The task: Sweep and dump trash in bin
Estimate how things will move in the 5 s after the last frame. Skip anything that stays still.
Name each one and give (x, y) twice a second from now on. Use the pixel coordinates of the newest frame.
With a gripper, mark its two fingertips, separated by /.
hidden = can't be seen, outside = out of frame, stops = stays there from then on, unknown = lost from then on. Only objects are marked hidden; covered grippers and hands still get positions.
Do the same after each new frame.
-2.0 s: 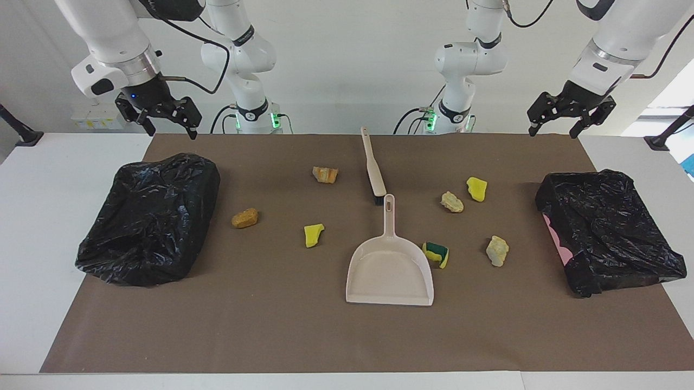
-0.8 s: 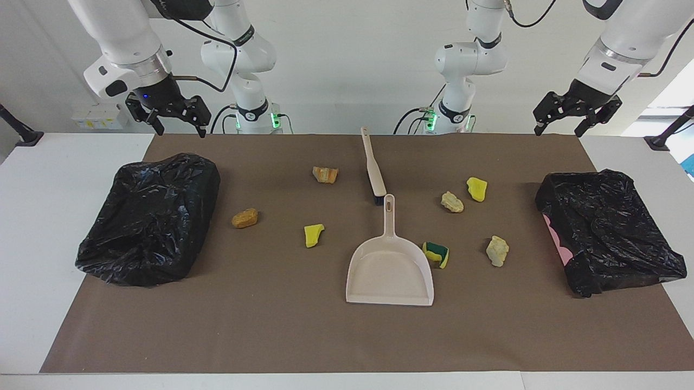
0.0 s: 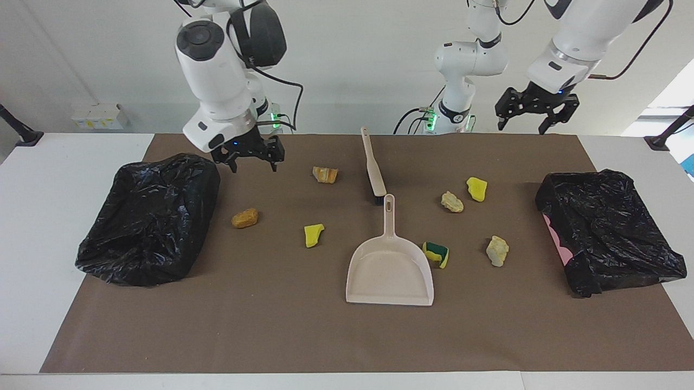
beige dustpan: (389, 266) (389, 266) (389, 266) (389, 266) (390, 266) (387, 268) (380, 270) (370, 259) (364, 228) (364, 202) (365, 195)
beige hand brush: (374, 169) (374, 169) (374, 169) (374, 169) hidden hidden (411, 159) (450, 153) (477, 153) (484, 168) (465, 183)
yellow sponge piece: (477, 188) (477, 188) (477, 188) (477, 188) (477, 188) (477, 188) (477, 188) (478, 188) (484, 183) (487, 191) (464, 212)
robot's left gripper: (502, 128)/(540, 131) (416, 126)/(449, 127) (372, 123)/(400, 124) (354, 139)/(380, 140) (358, 143)/(378, 143) (363, 142)/(370, 142) (388, 131)/(395, 130) (425, 122)/(431, 118) (448, 124)/(454, 119) (455, 139)/(461, 134) (444, 159)/(451, 156)
robot's right gripper: (236, 170)/(273, 169) (292, 184)/(326, 183) (333, 193)/(365, 194) (371, 203)/(402, 205) (372, 211)/(401, 213) (378, 216)/(389, 217) (374, 217)/(385, 217) (350, 205)/(362, 203) (322, 180)/(332, 174) (313, 168)/(320, 160) (318, 181)/(321, 172)

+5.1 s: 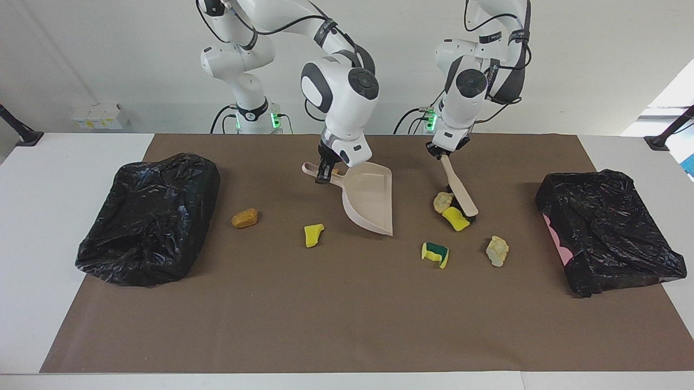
beige dustpan: (365, 195) (364, 196) (364, 197) (367, 198) (371, 200) (373, 202) (375, 204) (371, 207) (366, 210) (368, 212) (371, 213)
beige hand brush: (458, 186) (440, 189) (457, 200) (480, 216) (500, 234) (462, 222) (404, 201) (395, 187) (399, 176) (418, 195) (422, 215)
yellow sponge piece: (455, 219) (431, 222) (426, 224) (426, 224) (426, 224) (406, 211) (380, 192) (373, 191) (372, 195) (374, 197) (376, 198)
tan bread piece: (442, 202) (423, 203) (422, 205) (424, 206) (424, 206) (414, 199) (401, 190) (397, 186) (384, 188) (386, 191) (388, 193)
pale cream chunk: (497, 251) (497, 251) (497, 251) (494, 251) (490, 251) (446, 236) (388, 215) (378, 211) (382, 215) stops
green and yellow sponge: (436, 255) (436, 255) (436, 255) (436, 255) (436, 255) (421, 246) (400, 235) (390, 232) (391, 240) (395, 243) (398, 244)
robot's left gripper: (439, 158)/(446, 156) (423, 158)/(431, 158) (437, 161)/(445, 161) (497, 187)/(506, 186) (502, 201)/(511, 200) (448, 190)/(457, 191) (402, 167)/(409, 168) (393, 152)/(401, 154) (396, 140)/(404, 141) (414, 154)/(422, 155) (420, 189)/(427, 190)
robot's right gripper: (319, 183)/(321, 174) (321, 185)/(323, 177) (321, 186)/(323, 178) (321, 186)/(324, 178) (325, 187)/(327, 179) (329, 190)/(332, 182) (329, 191)/(332, 183) (326, 192)/(329, 184) (319, 194)/(323, 187) (320, 198)/(324, 190) (323, 200)/(326, 192)

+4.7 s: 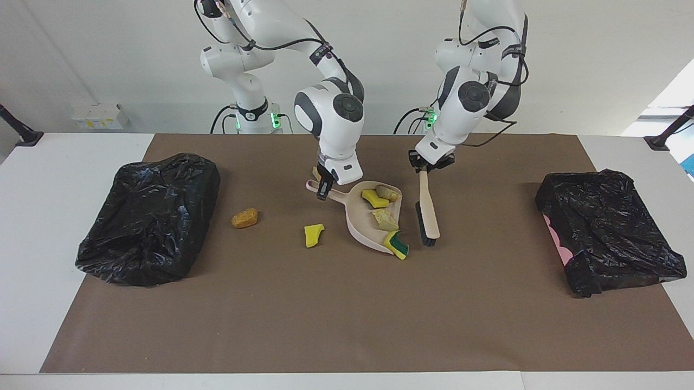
beige dustpan: (370, 213) (372, 213) (369, 213) (367, 213) (356, 211) (340, 208) (293, 207) (234, 202) (156, 190) (124, 192) (98, 193)
beige hand brush: (426, 207) (419, 221) (398, 202) (406, 192) (412, 182) (411, 170) (382, 155) (373, 153) stops
yellow sponge piece: (375, 198) (377, 198) (375, 197) (372, 197) (360, 194) (342, 191) (296, 190) (238, 185) (162, 174) (132, 178) (114, 181)
tan bread piece: (387, 193) (389, 193) (386, 193) (384, 192) (372, 187) (354, 183) (309, 181) (252, 176) (178, 166) (150, 172) (135, 180)
pale cream chunk: (385, 219) (387, 219) (377, 216) (378, 218) (369, 214) (354, 211) (307, 210) (249, 205) (175, 194) (149, 198) (132, 202)
green and yellow sponge: (397, 245) (398, 244) (374, 231) (384, 241) (378, 238) (365, 234) (318, 233) (256, 227) (179, 214) (151, 221) (131, 228)
robot's left gripper: (418, 172)/(425, 173) (416, 188)/(424, 190) (402, 167)/(410, 169) (400, 158)/(408, 158) (405, 155)/(413, 154) (395, 139)/(402, 138) (369, 128)/(376, 127) (364, 124)/(370, 124) (364, 127)/(371, 127) (359, 134)/(383, 132) (395, 159)/(425, 160)
robot's right gripper: (322, 199)/(325, 191) (324, 200)/(327, 192) (323, 199)/(327, 191) (320, 202)/(323, 193) (314, 205)/(316, 196) (290, 208)/(291, 198) (234, 210)/(236, 200) (174, 206)/(177, 195) (89, 190)/(92, 179) (29, 182)/(33, 171) (26, 173)/(31, 162)

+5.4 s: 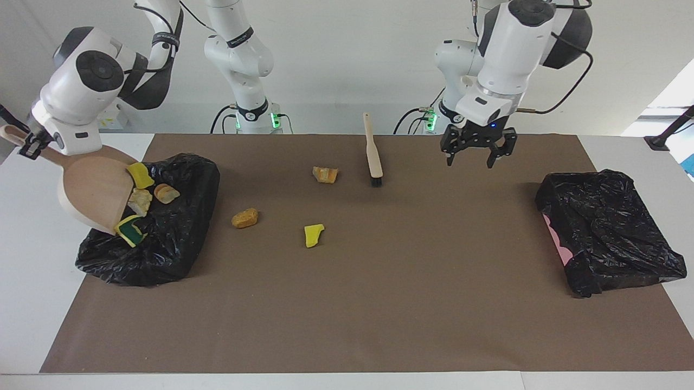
beige dustpan: (91, 187) (86, 169) (150, 185) (226, 208) (287, 235) (327, 250) (359, 260) (369, 266) (372, 265) stops
green and yellow sponge: (131, 230) (129, 248) stops
robot's left gripper: (452, 163)/(489, 165) (521, 137)/(562, 138) (532, 119)/(572, 120) (538, 118)/(578, 120) stops
robot's right gripper: (25, 153)/(32, 143) (8, 128)/(17, 118) (78, 158)/(85, 148) (166, 188)/(172, 178) (244, 200)/(253, 193) (297, 201)/(308, 198) (347, 209)/(358, 208) (361, 215)/(372, 215) (362, 217)/(373, 217) (366, 210)/(392, 208) (362, 171)/(391, 169)

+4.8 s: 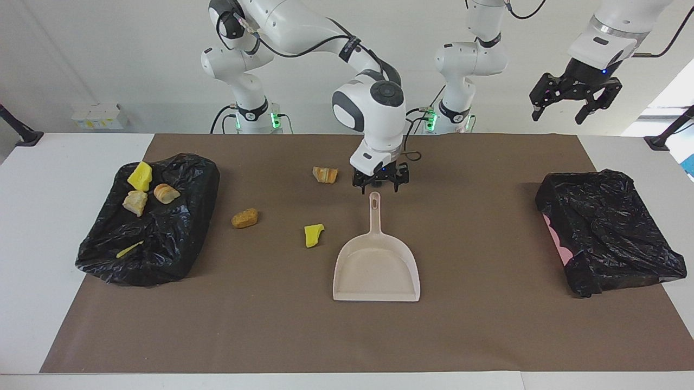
beige hand brush: (373, 153) (373, 153) (373, 153) (369, 154) (360, 156) (325, 168) (275, 187) (239, 199) (237, 205) (269, 211) (295, 208)
brown nugget: (245, 218) (245, 218) (245, 218) (245, 218) (245, 218) (245, 218) (245, 218) (245, 218) (251, 218) (280, 219) (311, 215)
robot's left gripper: (538, 118)/(578, 120) (538, 118)/(578, 120) (538, 118)/(578, 120) (538, 118)/(578, 120) (538, 118)/(578, 120) (538, 118)/(578, 120) (537, 118)/(577, 120) (508, 120)/(548, 124) (432, 155)/(469, 160) (376, 188)/(408, 192) (362, 211)/(392, 213)
robot's right gripper: (364, 192)/(394, 191) (363, 146)/(389, 144) (359, 134)/(381, 133) (365, 134)/(374, 134) (364, 134)/(371, 135) (332, 139)/(339, 140) (283, 160)/(291, 163) (249, 167)/(256, 170) (242, 177)/(249, 180) (272, 186)/(280, 188) (292, 182)/(299, 182)

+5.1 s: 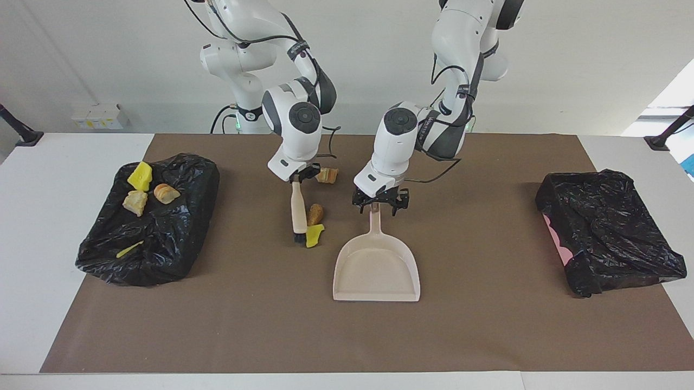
beige dustpan: (376, 263) (375, 264) (388, 269) (405, 239) (406, 216) (409, 209) (409, 210) (406, 208) (394, 198) stops
beige hand brush: (298, 208) (290, 209) (285, 215) (300, 211) (311, 208) (332, 204) (371, 193) (359, 179) (320, 163) (303, 150) (323, 161)
brown nugget: (314, 215) (313, 215) (314, 214) (316, 213) (326, 210) (344, 206) (412, 196) (412, 211) (399, 206) stops
yellow sponge piece: (313, 234) (313, 234) (314, 234) (317, 234) (326, 231) (347, 226) (388, 215) (389, 211) (377, 199) stops
robot's left gripper: (362, 212)/(392, 214) (370, 216)/(382, 217) (386, 219)/(397, 220) (433, 192)/(443, 198) (448, 185)/(454, 193) (452, 186)/(456, 193) (451, 189)/(455, 197) (451, 188)/(454, 196) (438, 183)/(440, 191) stops
robot's right gripper: (292, 182)/(299, 182) (280, 180)/(288, 179) (272, 188)/(280, 186) (293, 182)/(301, 181) (307, 179)/(314, 178) (328, 177)/(335, 176) (365, 167)/(372, 165) (356, 152)/(363, 151) (321, 132)/(328, 133) (313, 122)/(320, 124) (336, 139)/(342, 141)

